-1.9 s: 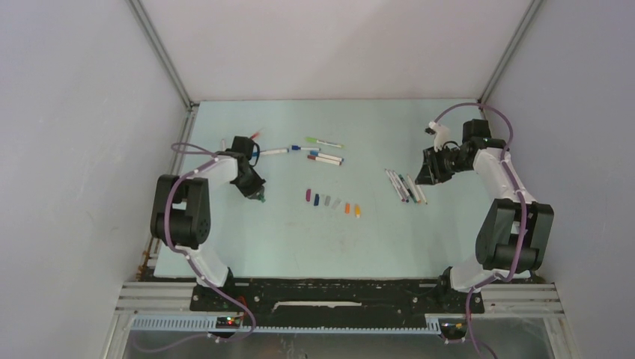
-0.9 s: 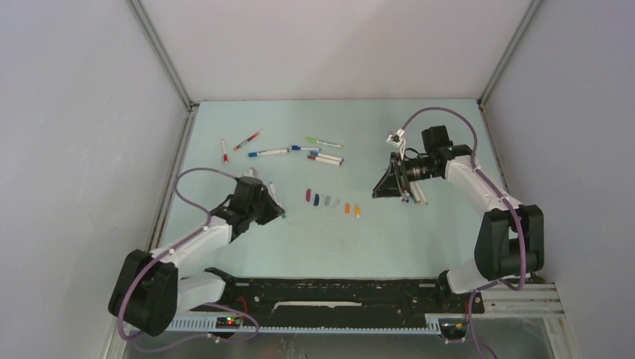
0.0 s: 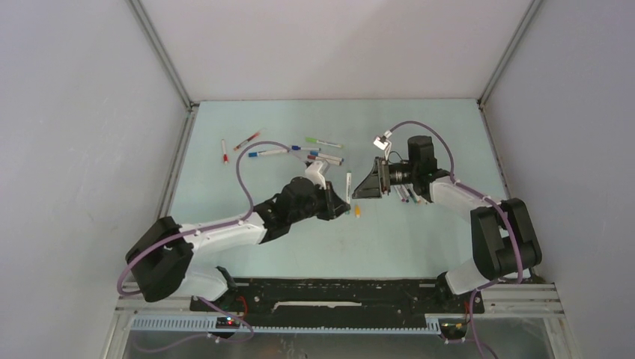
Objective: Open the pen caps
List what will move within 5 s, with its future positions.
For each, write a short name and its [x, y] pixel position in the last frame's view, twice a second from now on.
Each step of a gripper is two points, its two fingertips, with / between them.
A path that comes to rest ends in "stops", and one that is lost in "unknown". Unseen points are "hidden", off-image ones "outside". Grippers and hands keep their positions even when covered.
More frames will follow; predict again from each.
white marker with green tip: [348, 188] [358, 187] [360, 185] [362, 183] [371, 174] [384, 154] [398, 140] [416, 149] [432, 174] [436, 188] [435, 192]
green pen cap: [348, 208] [357, 207] [359, 203] [361, 202] [369, 193] [376, 218] [374, 242] [363, 241] hidden hidden hidden
robot's left gripper: [348, 206]/[348, 206] [358, 206]/[359, 206] [354, 199]/[367, 202] [361, 207]/[365, 208] [372, 202]/[372, 202] [379, 195]/[379, 195] [370, 261]/[370, 261] [360, 234]/[360, 234] [368, 215]/[368, 215] stops
robot's right gripper: [352, 195]/[354, 192] [351, 191]/[352, 191] [353, 189]/[353, 189] [354, 187]/[354, 187] [364, 178]/[364, 178] [371, 169]/[371, 169] [387, 128]/[387, 128] [416, 150]/[417, 150] [429, 173]/[430, 173] [432, 187]/[433, 187] [431, 192]/[433, 192]

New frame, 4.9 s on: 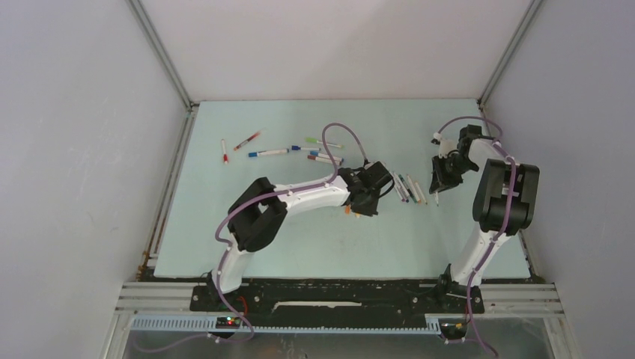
robot's left gripper: [369, 213]/[369, 213] [366, 216]/[368, 216] [365, 216]/[368, 217] [365, 215]/[369, 216] [347, 185]/[355, 186] [257, 162]/[283, 152] [247, 163]/[267, 148] [256, 142]/[271, 124] [257, 154]/[267, 138] [262, 156]/[269, 144] [267, 159]/[272, 151]
robot's right gripper: [431, 192]/[433, 192] [429, 193]/[432, 193] [429, 193]/[433, 193] [428, 193]/[432, 193] [426, 182]/[430, 181] [419, 178]/[423, 176] [415, 178]/[418, 176] [412, 179]/[416, 177] stops

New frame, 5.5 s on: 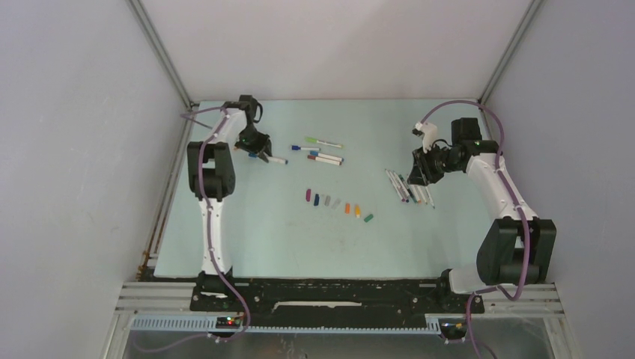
white marker with blue band: [271, 159] [267, 175] [271, 180] [290, 182] [335, 190] [357, 188] [361, 190] [364, 192] [364, 193] [365, 194] [363, 188]
blue pen cap: [253, 155] hidden [259, 164] [277, 161] [324, 165] [348, 163] [353, 166] [358, 169] [357, 171] [358, 172] [357, 166]
robot's left gripper: [268, 161]/[270, 157] [259, 183]/[261, 182] [260, 189]/[262, 188] [288, 179]/[290, 178] [335, 185]/[337, 185] [359, 184]/[360, 184] [368, 184]/[370, 184] [345, 168]/[358, 170] [351, 176]/[360, 177] [361, 173]/[366, 173] [363, 168]/[364, 168]
robot's right gripper: [408, 181]/[411, 178] [408, 180]/[412, 177] [403, 183]/[406, 180] [385, 196]/[387, 186] [375, 205]/[374, 193] [367, 206]/[366, 198] [362, 202]/[362, 202] [362, 208]/[362, 207] stops

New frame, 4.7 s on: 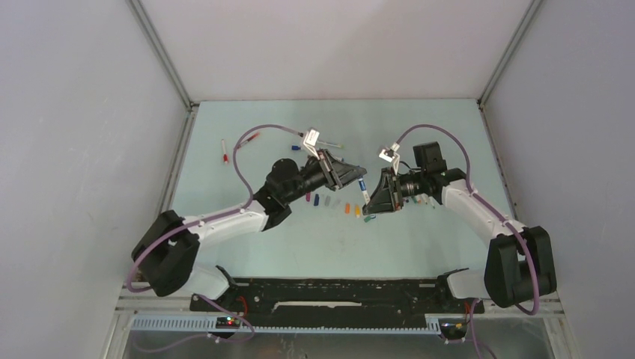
white marker with blue band: [365, 194] [361, 183] [356, 195] [382, 184] [405, 185] [428, 186] [442, 188] [440, 191] stops
blue pen cap: [359, 173] [354, 160] hidden hidden hidden hidden hidden hidden hidden hidden hidden
robot's left gripper: [364, 170]/[366, 170] [357, 152]/[358, 152] [292, 80]/[292, 80] [300, 138]/[301, 138] [335, 178]/[335, 178] [349, 196]/[349, 197] [356, 208]/[356, 209] [364, 215]/[365, 215] [369, 222]/[370, 222] [373, 221]/[374, 222] [382, 219]/[383, 219]
robot's right gripper: [362, 211]/[362, 210] [358, 199]/[358, 198] [358, 215]/[357, 214] [383, 201]/[384, 199] [427, 190]/[429, 189] [442, 198]/[444, 198] [441, 203]/[443, 203] [440, 203]/[444, 203] [440, 203]/[445, 203] [440, 199]/[446, 198] [440, 196]/[446, 196]

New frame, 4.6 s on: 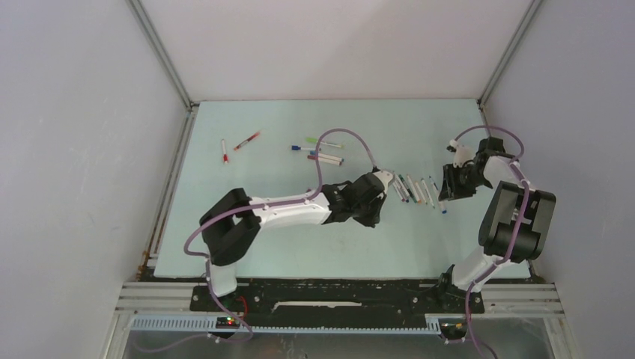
robot's left gripper: [377, 219]/[377, 220] [382, 218]/[384, 219] [379, 218]/[383, 220] [376, 219]/[382, 223] [374, 216]/[383, 222] [362, 188]/[379, 198] [293, 157]/[317, 161] [247, 143]/[272, 142] [236, 130]/[255, 132] [234, 138]/[247, 139] [234, 143]/[245, 143]
robot's right gripper: [440, 198]/[446, 198] [439, 196]/[446, 196] [438, 195]/[445, 194] [438, 194]/[444, 193] [438, 193]/[444, 192] [437, 189]/[444, 188] [435, 185]/[441, 184] [430, 184]/[436, 182] [427, 185]/[433, 182] stops

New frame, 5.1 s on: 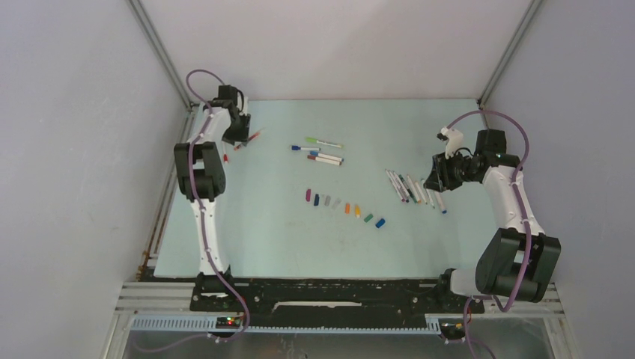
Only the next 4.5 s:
thin red-orange pen: [247, 140] [247, 140] [246, 144] [256, 164] stops
robot's left gripper: [235, 144]/[245, 144] [240, 147]/[245, 147] [245, 152]/[246, 152] [254, 173]/[256, 173] [253, 167]/[257, 167] [252, 167]/[256, 167] [253, 167]/[257, 167] [255, 164]/[259, 164] [254, 161]/[259, 160] [251, 165]/[255, 165]

